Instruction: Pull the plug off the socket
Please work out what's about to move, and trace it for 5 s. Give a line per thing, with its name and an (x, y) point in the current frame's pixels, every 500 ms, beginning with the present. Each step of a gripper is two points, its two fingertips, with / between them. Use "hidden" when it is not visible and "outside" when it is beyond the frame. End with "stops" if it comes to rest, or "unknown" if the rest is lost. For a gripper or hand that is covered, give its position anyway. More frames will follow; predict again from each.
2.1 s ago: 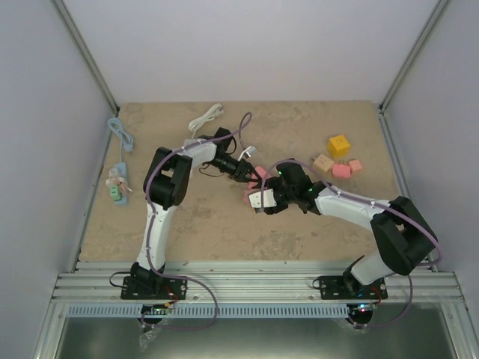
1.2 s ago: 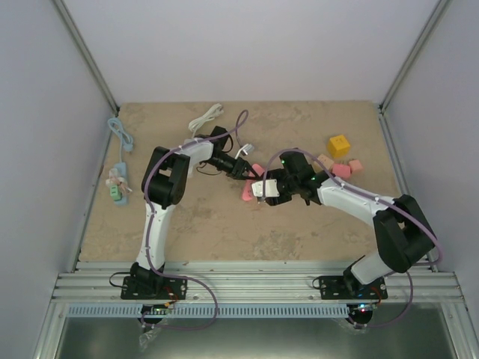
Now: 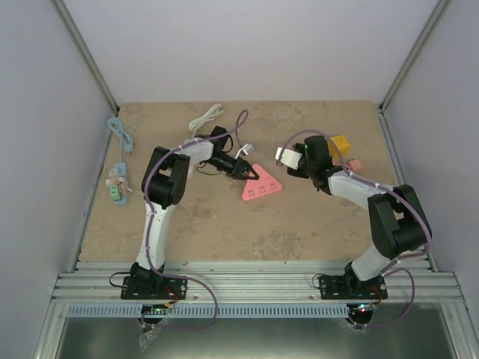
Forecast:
robot's right gripper: (289, 163)/(294, 147) (307, 146)/(315, 132) (307, 143)/(315, 129) (307, 145)/(314, 131) (304, 144)/(313, 128) (299, 144)/(308, 130) (296, 146)/(308, 130) (295, 148)/(306, 132) (299, 141)/(310, 126) (303, 136)/(312, 125) (303, 146)/(309, 139)

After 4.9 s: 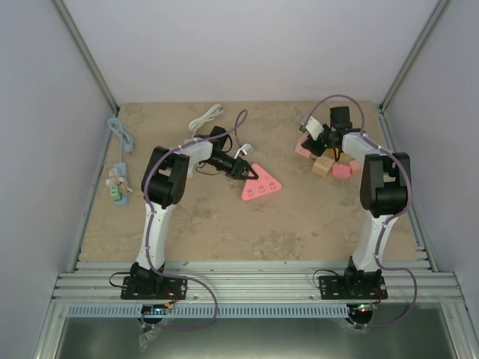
pink triangular socket: (260, 184) (258, 182) (241, 166) (223, 150) (216, 141) (216, 139) (215, 138) stops
robot's left gripper: (254, 179)/(256, 179) (252, 178)/(255, 178) (223, 154)/(227, 153) (212, 147)/(217, 144) (207, 136)/(212, 132) (207, 138)/(218, 130) (203, 132)/(217, 123) (185, 113)/(206, 111) (124, 128)/(153, 122) (92, 174)/(119, 163) (98, 198)/(124, 187)
robot's right gripper: (303, 145)/(309, 138) (302, 145)/(312, 132) (300, 150)/(311, 135) (299, 155)/(311, 139) (299, 155)/(311, 139) (299, 156)/(311, 139) (299, 156)/(311, 140) (298, 158)/(312, 139) stops

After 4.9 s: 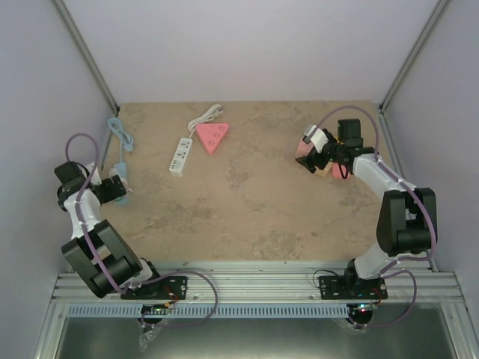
blue power strip: (121, 184) (121, 184) (121, 184) (120, 184) (118, 178) (123, 161) (137, 145) (139, 146) (157, 137) (176, 127) (194, 117)
green plug: hidden hidden hidden hidden hidden hidden (125, 135) (127, 135) (146, 122) (166, 108) (186, 94)
white charger with pink cable: (117, 179) (117, 179) (117, 179) (116, 179) (116, 173) (122, 154) (136, 131) (139, 130) (159, 119) (180, 108) (202, 97)
robot's left gripper: (97, 197)/(123, 185) (109, 203)/(128, 194) (113, 199)/(131, 191) (115, 197)/(127, 193) (109, 191)/(122, 188) (118, 170)/(131, 170) (124, 143)/(137, 145) (125, 141)/(138, 144) (121, 131)/(135, 134) (113, 105)/(127, 107) (177, 101)/(188, 106)

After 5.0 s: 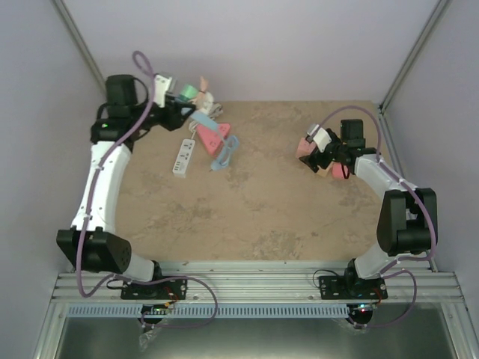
blue power strip: (196, 116) (209, 130) (222, 144) (228, 155) (226, 161) (230, 167) (235, 172) (239, 177) stops
green plug: (188, 93) (203, 110) (218, 127) (224, 141) (222, 149) (223, 157) (224, 166) hidden hidden (223, 180) (223, 180)
white charger with pink cable: (204, 96) (217, 113) (229, 129) (234, 142) (231, 151) (233, 158) (234, 165) (235, 171) stops
robot's left gripper: (184, 102)/(194, 107) (232, 92)/(242, 96) (223, 134)/(233, 138) (218, 146)/(228, 152) (216, 155)/(225, 162) (215, 164)/(223, 172) (219, 173)/(227, 180) (223, 179)/(231, 188) (219, 176)/(233, 193) (207, 170)/(222, 185) (208, 172)/(222, 186)
robot's right gripper: (301, 159)/(316, 139) (306, 158)/(322, 138) (307, 158)/(323, 139) (307, 158)/(323, 139) (307, 158)/(323, 139) (307, 158)/(323, 139) (307, 158)/(323, 139) (306, 158)/(322, 139) (297, 164)/(307, 140) (269, 174)/(268, 147) (259, 173)/(254, 150)

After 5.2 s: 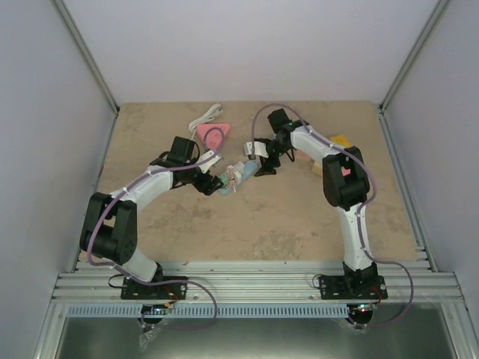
blue power strip: (239, 177) (239, 179) (233, 187) (231, 188) stops
green plug: (223, 180) (222, 180) (216, 188) (213, 188) stops
white charger with pink cable: (235, 174) (234, 174) (230, 182) (228, 184) stops
robot's left gripper: (209, 172)/(223, 185) (211, 177)/(223, 189) (209, 173)/(220, 187) (205, 183)/(212, 195) (207, 183)/(212, 191) stops
robot's right gripper: (256, 176)/(250, 154) (253, 181)/(246, 163) (251, 188)/(248, 177) (249, 190)/(246, 180) stops

